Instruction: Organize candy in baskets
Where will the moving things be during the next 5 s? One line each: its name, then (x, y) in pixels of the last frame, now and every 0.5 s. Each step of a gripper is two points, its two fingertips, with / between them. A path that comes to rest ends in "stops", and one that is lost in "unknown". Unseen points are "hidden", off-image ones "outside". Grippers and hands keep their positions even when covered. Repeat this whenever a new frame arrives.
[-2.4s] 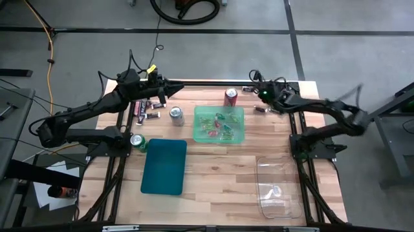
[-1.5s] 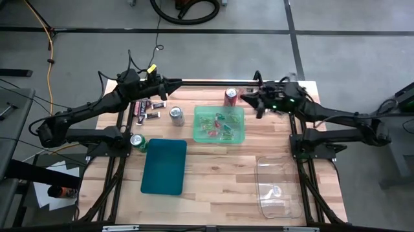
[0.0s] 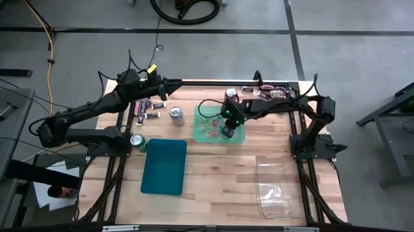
robot's right gripper: (226, 125)/(226, 125) (228, 122)/(232, 116) (267, 97)/(275, 97) (271, 94)/(276, 99) (272, 91)/(276, 97) (274, 90)/(274, 90) (244, 93)/(244, 93) (229, 116)/(229, 116) (234, 126)/(234, 126) (228, 131)/(228, 131) (233, 131)/(233, 130)

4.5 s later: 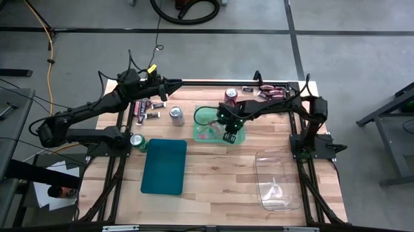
pink and brown candy bar: (139, 108) (139, 108) (139, 108) (139, 108) (139, 108) (139, 108) hidden hidden hidden (157, 89) (168, 132)
robot's left gripper: (182, 81)/(183, 83) (182, 81)/(183, 83) (182, 81)/(183, 83) (182, 81)/(183, 82) (159, 77)/(165, 78) (138, 104)/(144, 104) (133, 110)/(139, 109) (133, 110)/(139, 110) (140, 101)/(140, 101) (158, 91)/(158, 91) (162, 149)/(162, 149)
robot's right gripper: (228, 131)/(228, 131) (233, 131)/(233, 130) (232, 132)/(234, 125) (235, 93)/(240, 86) (240, 95)/(245, 90) stops

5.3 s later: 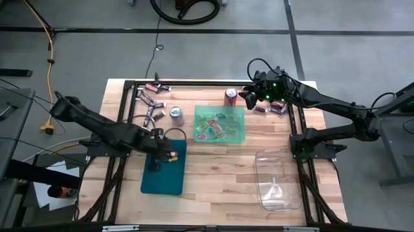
pink and brown candy bar: (278, 105) (278, 105) (278, 105) (278, 105) (278, 105) (278, 105) (278, 105) (278, 105) (278, 104) hidden (222, 97)
robot's left gripper: (166, 153)/(166, 153) (169, 158)/(169, 158) (169, 155)/(169, 159) (168, 143)/(169, 152) (177, 86)/(182, 92) (179, 91)/(184, 97) (179, 91)/(184, 97) (179, 91)/(184, 97) (176, 87)/(181, 93) (174, 79)/(178, 85) (200, 92)/(201, 101)
robot's right gripper: (239, 94)/(244, 89) (239, 94)/(244, 89) (239, 94)/(244, 89) (239, 94)/(244, 89) (259, 89)/(267, 87) (270, 99)/(278, 96) (271, 104)/(278, 101) (272, 105)/(279, 102) (276, 99)/(276, 99) (256, 82)/(256, 82) (222, 96)/(222, 96)

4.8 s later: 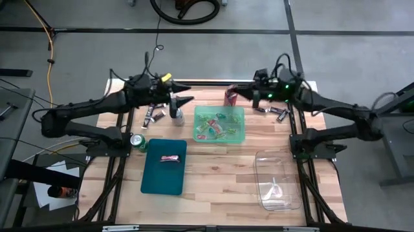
pink and brown candy bar: (230, 92) (213, 103) (209, 106) (197, 103) hidden hidden hidden (166, 175) stops
robot's left gripper: (191, 89)/(194, 97) (207, 100)/(207, 110) (212, 104)/(213, 113) (207, 106)/(207, 107) (167, 134)/(167, 134) (167, 167)/(167, 168) (168, 167)/(168, 171) (166, 169)/(166, 177) (172, 101)/(177, 109) (154, 85)/(162, 87) (146, 99)/(154, 96)
robot's right gripper: (233, 90)/(233, 90) (216, 102)/(216, 102) (212, 107)/(212, 107) (221, 100)/(220, 96) (235, 90)/(236, 86) (236, 91)/(238, 87) (238, 91)/(240, 87) stops

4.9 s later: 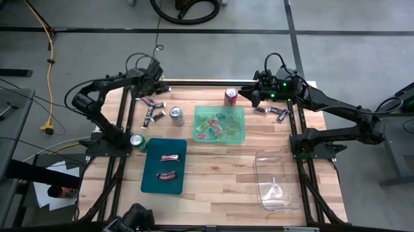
pink and brown candy bar: (146, 99) (146, 99) hidden hidden (185, 91) (201, 110) (205, 110) (200, 116) (185, 142) (169, 168) (169, 167)
robot's left gripper: (147, 95)/(155, 93) (144, 103)/(151, 98) (144, 106)/(148, 104) (148, 87)/(148, 87) (186, 102)/(186, 102) (198, 112)/(198, 112) (201, 111)/(201, 111) (193, 114)/(193, 114) (162, 152)/(162, 152) (163, 163)/(163, 163) (162, 164)/(162, 164)
robot's right gripper: (239, 92)/(242, 89) (240, 97)/(244, 94) (240, 97)/(244, 94) (240, 97)/(244, 94) (234, 88)/(236, 85) (216, 112)/(217, 105) (215, 113)/(217, 105) (216, 109)/(219, 101) (224, 97)/(228, 90) stops

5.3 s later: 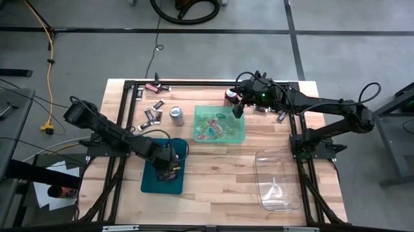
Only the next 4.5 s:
pink and brown candy bar: hidden hidden hidden hidden (277, 93) hidden hidden hidden (257, 72) (225, 97)
robot's left gripper: (163, 164)/(164, 167) (163, 150)/(164, 158) (163, 86)/(170, 91) (171, 77)/(178, 81) (171, 80)/(178, 84) (169, 78)/(176, 82) (169, 79)/(175, 83) (169, 79)/(176, 83) (175, 73)/(181, 77) (201, 85)/(203, 93)
robot's right gripper: (226, 97)/(230, 91) (226, 97)/(230, 91) (226, 97)/(230, 91) (263, 85)/(271, 84) (275, 91)/(282, 92) (272, 97)/(277, 102) (274, 97)/(277, 102) (276, 101)/(276, 102) (255, 77)/(255, 77) (227, 102)/(227, 102)

